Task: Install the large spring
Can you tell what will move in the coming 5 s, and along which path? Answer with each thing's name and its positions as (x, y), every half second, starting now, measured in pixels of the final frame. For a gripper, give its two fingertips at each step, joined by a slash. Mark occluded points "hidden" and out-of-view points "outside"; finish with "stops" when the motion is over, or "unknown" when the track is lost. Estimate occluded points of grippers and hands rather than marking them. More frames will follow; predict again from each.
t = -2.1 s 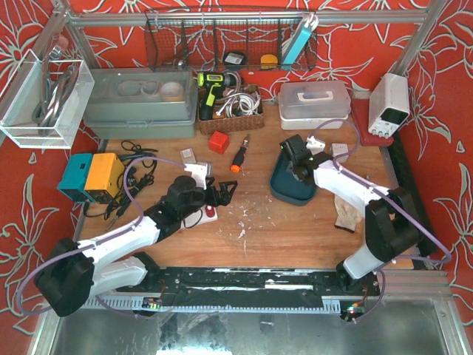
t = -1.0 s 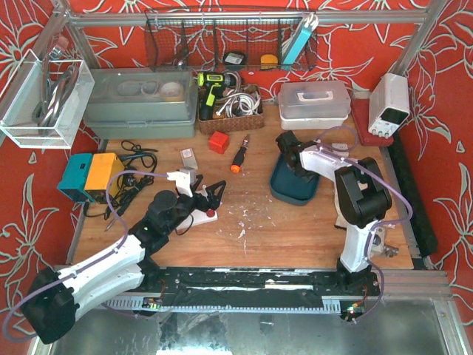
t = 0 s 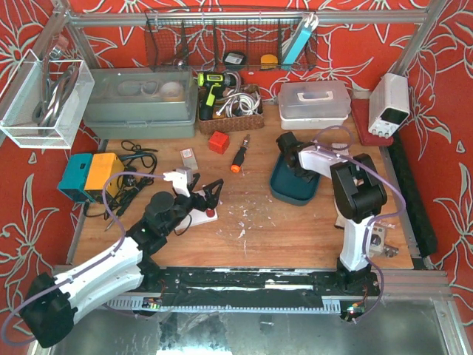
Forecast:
large red spring: hidden hidden hidden (260, 174) (246, 185) (246, 187) (246, 186) (242, 183) (222, 178) (192, 176) (201, 179)
robot's left gripper: (199, 174)/(222, 181) (198, 178)/(221, 182) (205, 181)/(223, 184) (227, 170)/(238, 171) (239, 175)/(248, 175) (239, 178)/(249, 177) (239, 179)/(248, 178) (241, 181)/(245, 180) (214, 171)/(220, 171) (186, 175)/(194, 174) (196, 177)/(204, 178)
robot's right gripper: (305, 168)/(311, 173) (300, 166)/(308, 169) (282, 169)/(290, 167) (256, 180)/(263, 175) (243, 190)/(249, 183) (243, 191)/(249, 184) (242, 188)/(248, 181) (241, 189)/(248, 182) (237, 194)/(258, 174) (247, 181)/(274, 166) (250, 179)/(278, 164)

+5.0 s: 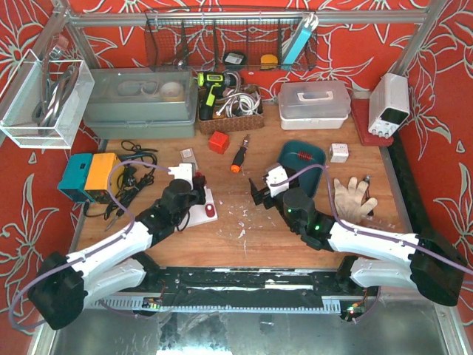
large red spring: (200, 178) (204, 183) (205, 187) hidden hidden (205, 190) stops
robot's left gripper: (195, 177)/(203, 177) (199, 180)/(207, 180) (200, 180)/(207, 181) (199, 182)/(209, 184) (197, 171)/(223, 175) (207, 180)/(230, 187) (208, 180)/(231, 187) (207, 179)/(230, 185) (204, 176)/(228, 182) stops
robot's right gripper: (250, 179)/(277, 164) (251, 178)/(279, 164) (253, 177)/(280, 163) (257, 175)/(285, 163) (271, 160)/(298, 152) (297, 159)/(304, 155) (305, 162)/(311, 156) (303, 162)/(311, 154) (301, 163)/(309, 155) (299, 164)/(307, 156) (300, 164)/(306, 159)

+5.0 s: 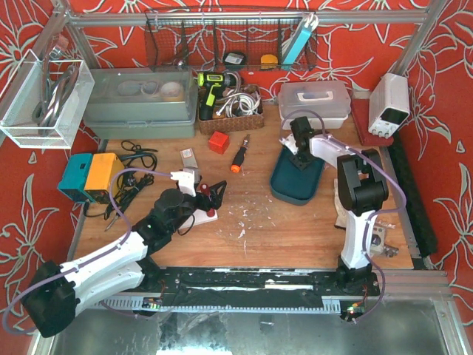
large red spring: hidden hidden (260, 170) (241, 187) (236, 186) (234, 186) (224, 185) (196, 182) hidden hidden hidden
robot's left gripper: (201, 177)/(225, 182) (198, 178)/(222, 182) (214, 177)/(229, 179) (228, 175)/(241, 177) (234, 182)/(245, 184) (237, 183)/(243, 184) (227, 182)/(233, 182) (188, 174)/(196, 173) (169, 182)/(177, 179) (162, 187)/(170, 183) (162, 190)/(170, 186)
robot's right gripper: (300, 164)/(306, 159) (293, 165)/(300, 160) (260, 175)/(267, 168) (241, 193)/(246, 184) (236, 193)/(242, 185) (237, 193)/(242, 185) (236, 194)/(253, 174) (248, 181)/(274, 164) stops

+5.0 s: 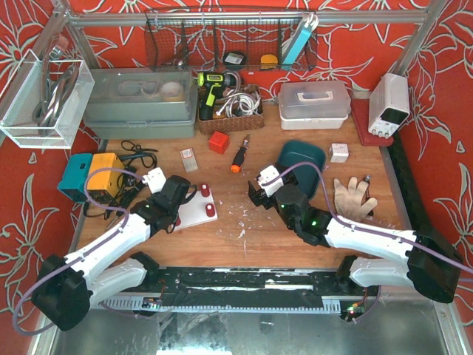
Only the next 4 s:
robot's left gripper: (162, 190)/(170, 186) (163, 191)/(172, 187) (159, 176)/(181, 164) (158, 152)/(188, 152) (152, 164)/(180, 165) (155, 166)/(183, 168) (157, 171)/(184, 173) stops
robot's right gripper: (250, 181)/(275, 164) (250, 181)/(275, 165) (256, 175)/(283, 160) (297, 144)/(329, 139) (328, 154)/(357, 155) (328, 168)/(356, 168) stops

